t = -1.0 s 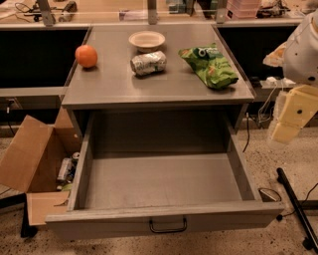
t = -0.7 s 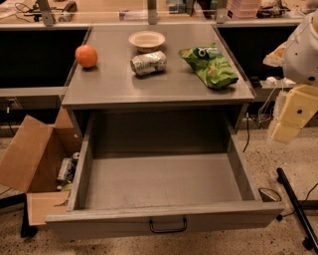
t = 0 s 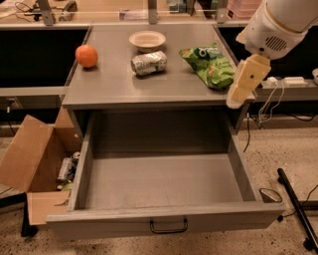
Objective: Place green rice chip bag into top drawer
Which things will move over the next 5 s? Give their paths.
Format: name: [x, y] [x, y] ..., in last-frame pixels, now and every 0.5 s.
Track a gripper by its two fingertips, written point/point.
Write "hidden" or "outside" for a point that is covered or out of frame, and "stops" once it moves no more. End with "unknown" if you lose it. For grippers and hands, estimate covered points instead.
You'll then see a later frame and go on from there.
green rice chip bag: [209, 66] [209, 66] [209, 66] [209, 66] [209, 66] [209, 66] [208, 66] [201, 66] [194, 66] [188, 72] [185, 83]
robot gripper: [232, 105]/[237, 39] [212, 84]/[230, 34] [203, 78]/[227, 36] [199, 75]/[224, 37] [200, 75]/[225, 40] [199, 76]/[221, 44] [200, 75]/[215, 50] [198, 72]/[208, 54] [197, 69]/[202, 58] [192, 76]/[197, 64] [191, 87]/[196, 74]

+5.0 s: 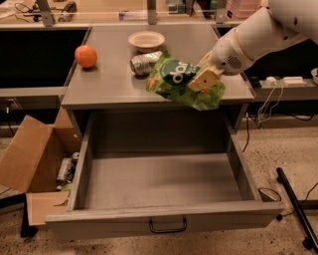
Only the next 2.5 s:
green rice chip bag: [185, 83] [185, 85] [190, 109] [196, 137] [200, 154] [200, 161]
robot gripper: [191, 87]/[196, 74] [190, 90]/[195, 76] [195, 113]/[198, 100] [201, 140]/[203, 129] [204, 158]/[205, 147] [203, 165]/[205, 153]

